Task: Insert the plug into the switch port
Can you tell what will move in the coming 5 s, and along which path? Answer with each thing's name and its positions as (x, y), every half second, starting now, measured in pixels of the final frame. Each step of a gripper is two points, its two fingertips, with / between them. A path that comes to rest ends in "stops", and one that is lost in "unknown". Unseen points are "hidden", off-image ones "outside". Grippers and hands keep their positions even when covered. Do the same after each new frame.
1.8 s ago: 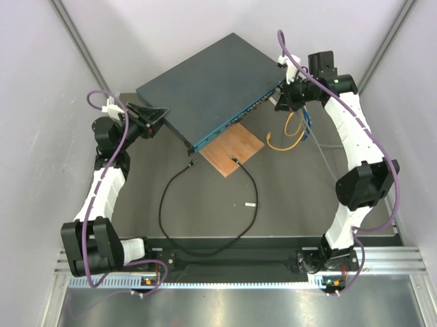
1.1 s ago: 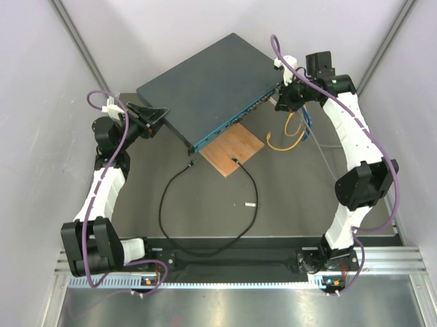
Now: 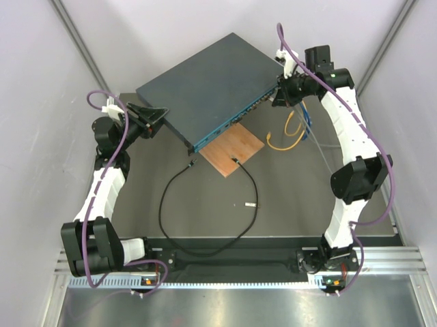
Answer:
robot's right gripper: (273, 104)/(273, 104) (268, 100)/(269, 100) (263, 104)/(272, 97) (270, 103)/(275, 100) (272, 103)/(275, 101) (271, 99)/(272, 99) (267, 103)/(268, 103) (266, 103)/(266, 103) (266, 102)/(266, 102) (265, 102)/(265, 102) (261, 133)/(269, 122)

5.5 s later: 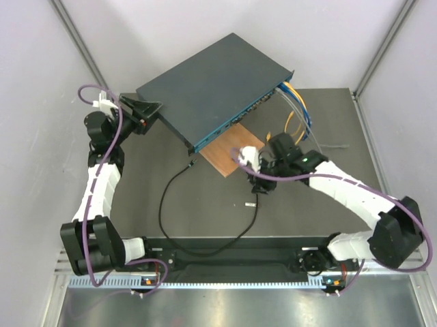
silver transceiver module: (251, 204) (251, 204) (250, 203) (242, 187) (237, 168) (238, 170) (245, 180) hidden hidden hidden (255, 184)
black cable with plugs: (208, 209) (208, 209) (208, 209) (206, 204) (207, 197) (211, 198) stops
robot's left gripper: (157, 114)/(160, 103) (149, 109)/(153, 99) (148, 109)/(153, 99) (142, 93)/(148, 86) (144, 82)/(155, 84) (157, 87)/(170, 93) (201, 111)/(207, 127) (240, 180)/(235, 195) (247, 186)/(243, 197) (247, 195)/(247, 195) (248, 185)/(248, 185)
robot's right gripper: (252, 190)/(254, 182) (247, 203)/(248, 196) (251, 208)/(251, 200) (248, 201)/(248, 201) (238, 165)/(238, 165) (239, 177)/(239, 177) (242, 178)/(242, 178) (248, 188)/(248, 187) (249, 189)/(249, 189) (248, 193)/(247, 192) (274, 159)/(278, 141)

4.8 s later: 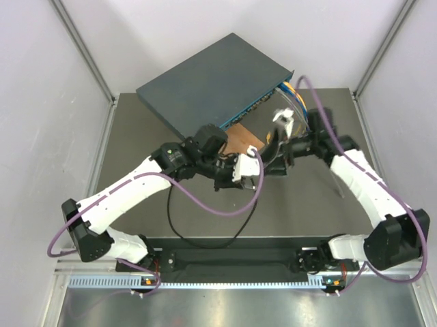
silver transceiver module: (252, 187) (261, 177) (269, 168) (270, 169) (269, 165) (278, 139) (285, 117) (281, 111) (280, 103) (277, 99) (276, 99)
robot's left gripper: (244, 187)/(244, 187) (256, 169)/(256, 169) (264, 167)/(264, 167) (265, 168)/(265, 168) (263, 152)/(268, 155) (168, 80)/(176, 79) (150, 126)/(152, 114) (170, 127)/(172, 115) (173, 122)/(174, 114) stops
robot's right gripper: (258, 173)/(257, 162) (291, 175)/(296, 153) (278, 177)/(278, 161) (274, 169)/(274, 165) (273, 168)/(273, 166) (283, 145)/(284, 144) (289, 124)/(290, 122) (283, 119)/(285, 118) (282, 111)/(283, 110) (278, 107)/(280, 106) (277, 107)/(279, 106)

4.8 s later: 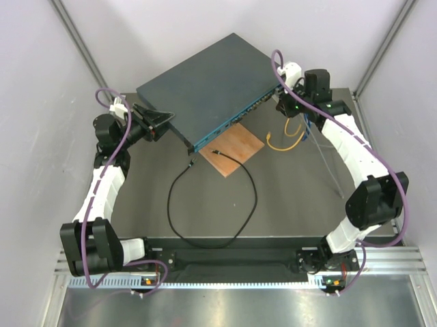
robot's right gripper: (278, 107)/(279, 106) (277, 108)/(279, 107) (277, 108)/(279, 106) (277, 108)/(278, 107) (277, 107)/(278, 106) (274, 104)/(275, 103) (269, 102)/(272, 99) (269, 109)/(276, 101) (278, 111)/(280, 109) (276, 100)/(277, 100) (272, 98)/(273, 97)

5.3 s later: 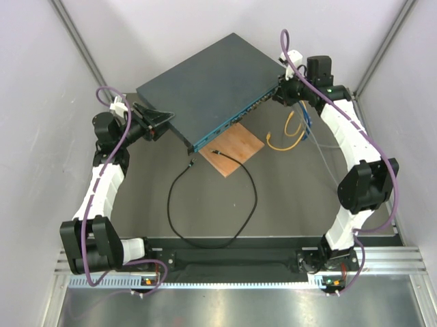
black cable with plugs: (212, 199) (212, 199) (212, 199) (212, 199) (212, 199) (212, 199) (213, 199) (218, 199) (236, 196) (253, 193) (268, 191)
robot's left gripper: (173, 122)/(174, 114) (173, 122)/(174, 115) (172, 122)/(174, 114) (167, 118)/(169, 108) (163, 116)/(165, 106) (159, 115)/(162, 104) (158, 114)/(162, 104) (158, 114)/(162, 104) (158, 114)/(164, 104) (158, 114)/(164, 102) (154, 114)/(160, 102)
robot's right gripper: (272, 98)/(272, 97) (270, 96)/(271, 96) (269, 100)/(273, 97) (269, 125)/(278, 116) (263, 163)/(269, 158) (242, 169)/(248, 164) (241, 173)/(246, 169) (244, 170)/(245, 170) (265, 163)/(265, 163) (287, 151)/(287, 151) (296, 136)/(297, 136)

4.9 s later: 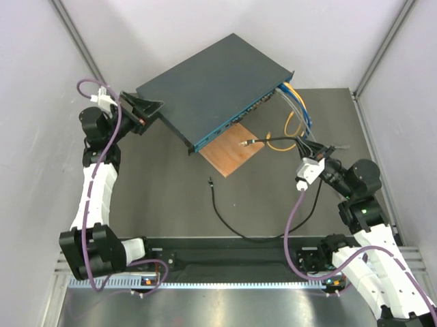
black cable with plugs: (268, 190) (265, 199) (265, 204) (272, 203) (273, 204) (272, 208) (273, 215) (274, 217) (275, 216) (277, 208) (274, 200)
robot's left gripper: (155, 114)/(161, 102) (136, 102)/(149, 99) (211, 118)/(219, 141) (247, 148)/(250, 171) (250, 159)/(251, 161) (246, 166)/(245, 168) (250, 169)/(250, 170) (253, 172)/(252, 173) (255, 159)/(250, 176) (210, 96)/(228, 116) (129, 103)/(140, 91)
robot's right gripper: (297, 136)/(297, 136) (285, 144)/(285, 144) (281, 159)/(281, 159) (299, 152)/(299, 152) (301, 156)/(301, 156) (283, 172)/(286, 159) (267, 184)/(267, 176) (259, 180)/(259, 178) (261, 177)/(261, 177) (274, 157)/(274, 157) (264, 140)/(264, 140)

